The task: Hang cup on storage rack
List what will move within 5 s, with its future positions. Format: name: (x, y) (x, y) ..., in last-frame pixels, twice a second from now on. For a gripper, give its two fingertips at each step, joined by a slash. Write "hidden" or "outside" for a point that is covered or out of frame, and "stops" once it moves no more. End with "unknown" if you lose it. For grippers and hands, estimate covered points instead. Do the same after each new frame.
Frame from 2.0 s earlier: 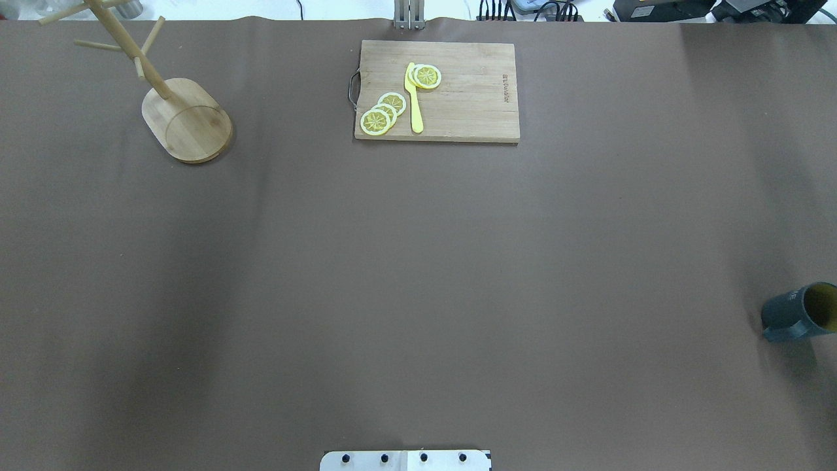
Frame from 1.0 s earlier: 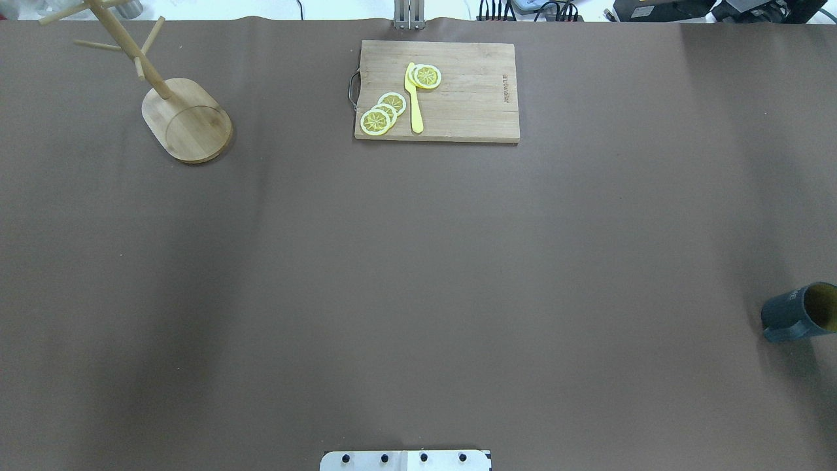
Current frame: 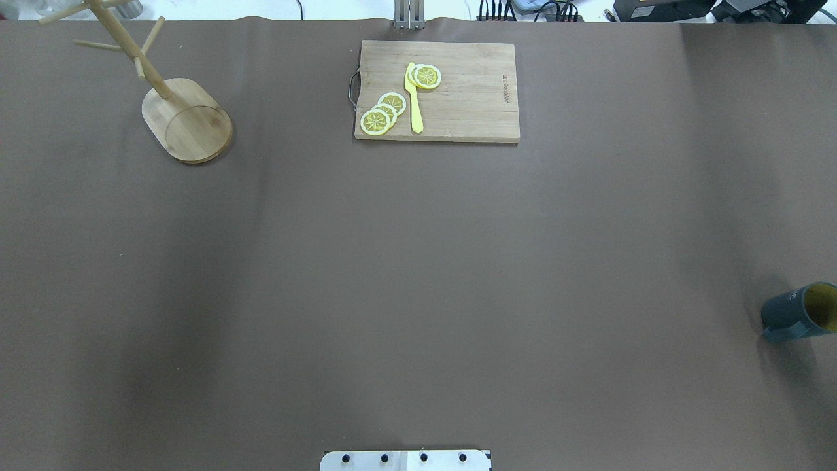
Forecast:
blue cup with yellow interior: (802, 311) (802, 311) (802, 311) (802, 311) (802, 311) (802, 311) (802, 311) (802, 311) (799, 306) (775, 279) (710, 227)
robot's right gripper: outside outside outside outside outside outside (836, 300)/outside (833, 304)/outside outside (818, 277)/(820, 276) (758, 222)/(760, 222)

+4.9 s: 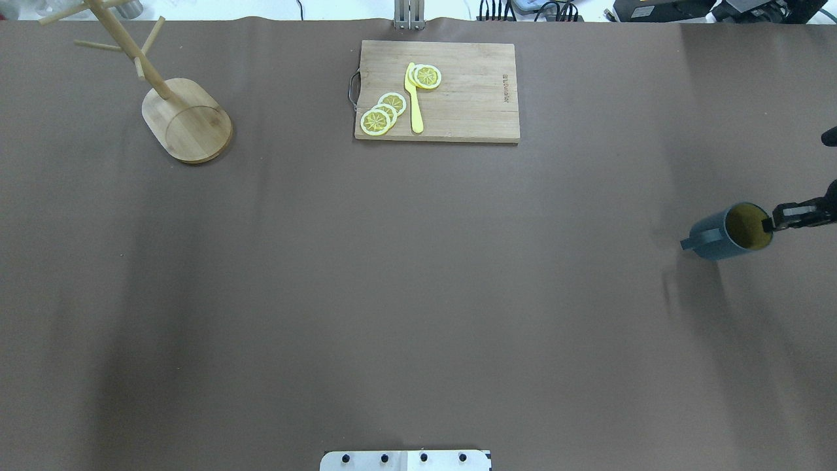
blue cup with yellow interior: (730, 232) (628, 208) (532, 194) (470, 211) (433, 226) (413, 234) stops
robot's right gripper: (770, 231)/(772, 231) (673, 198)/(675, 199) (565, 197)/(567, 197) (492, 224)/(493, 226) (445, 247)/(447, 249) (430, 245)/(431, 247) (427, 245)/(428, 246) (423, 242)/(432, 249) (433, 192)/(476, 217) (525, 151)/(579, 164) (674, 121)/(731, 120)

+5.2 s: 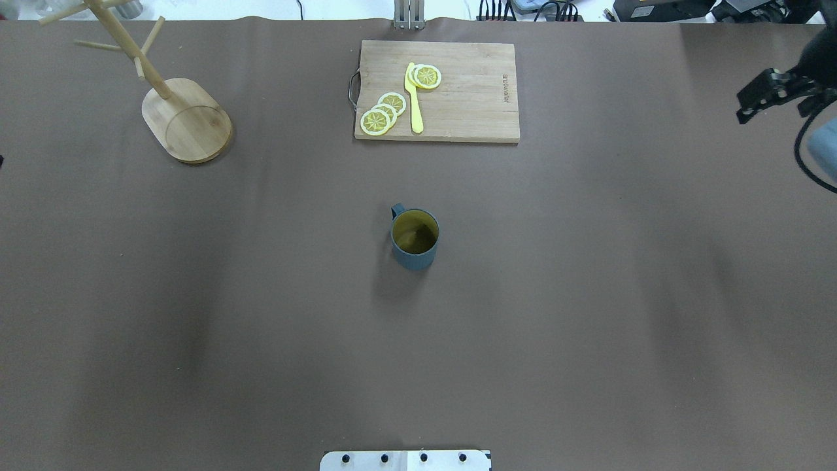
robot's left gripper: outside (90, 128)/(112, 166) (236, 144)/(257, 180) (300, 166)/(322, 203) (341, 184)/(361, 219) (360, 187)/(378, 216) (377, 192)/(394, 218) (383, 191)/(399, 216) (388, 197)/(402, 219) (398, 212)/(401, 217) (403, 210)/(404, 212)
robot's right gripper: (740, 120)/(797, 114) outside outside outside outside outside stops

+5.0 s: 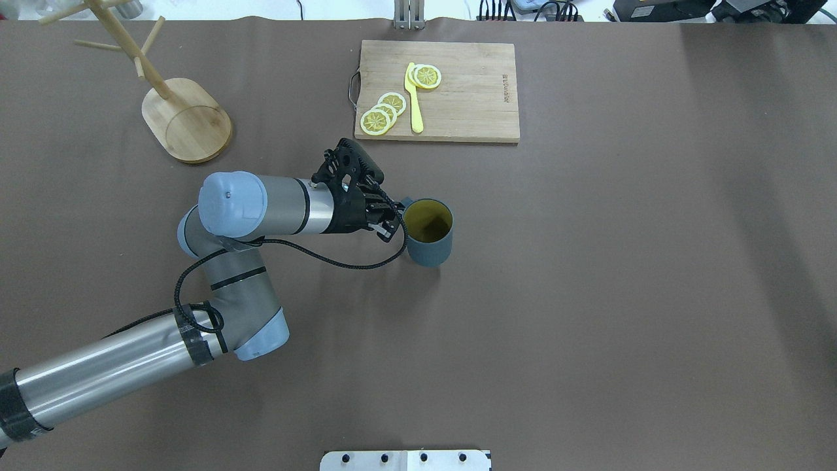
blue cup with yellow interior: (428, 232) (428, 206) (420, 173) (398, 108) (370, 54) (339, 33) (290, 27) (217, 21) (184, 17) (172, 5) (156, 0)
robot's left gripper: (403, 209)/(405, 211) (406, 196)/(407, 197) (393, 174)/(395, 174) (374, 132)/(376, 131) (351, 88)/(352, 86) (330, 73)/(330, 71) (293, 63)/(293, 60) (242, 66)/(241, 64) (211, 58)/(210, 55) (208, 38)/(206, 36) (189, 22)/(188, 19)

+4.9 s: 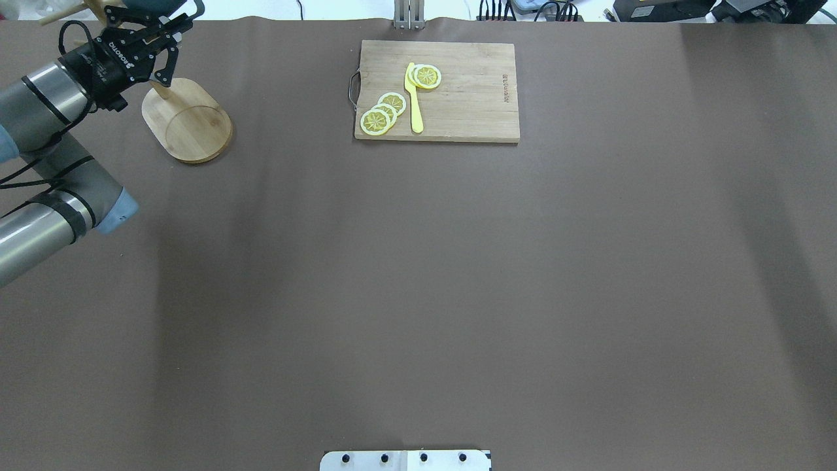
blue cup with yellow interior: (158, 0) (148, 0) (137, 0) (134, 2) (137, 7) (142, 12) (143, 11) (143, 7) (143, 11) stops
robot's left gripper: (195, 24)/(193, 22) (177, 19)/(175, 17) (169, 29)/(168, 27) (165, 37)/(163, 35) (167, 41)/(165, 39) (172, 46)/(170, 44) (178, 55)/(166, 40) (185, 75)/(150, 30) (187, 75)/(151, 27) (180, 77)/(142, 26) (169, 76)/(127, 22)

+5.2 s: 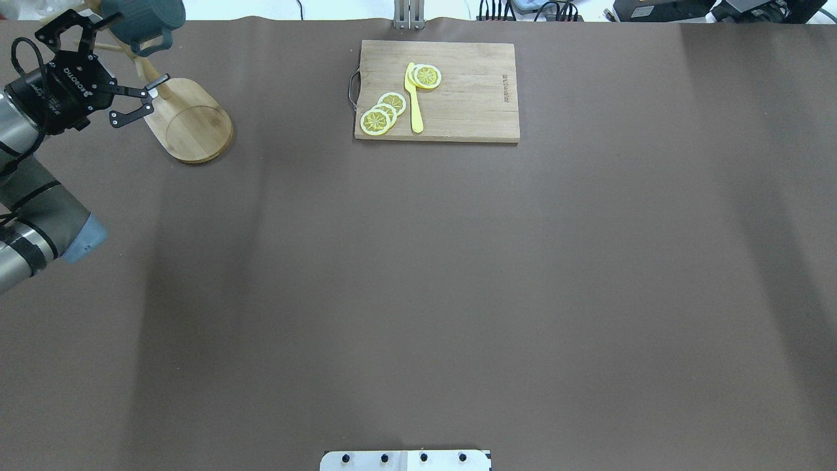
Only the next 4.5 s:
robot's left gripper: (167, 72)/(123, 16) (178, 78)/(137, 15) (167, 108)/(142, 66) (125, 124)/(125, 123) (91, 121)/(114, 144) (20, 88)/(52, 124) outside outside outside outside

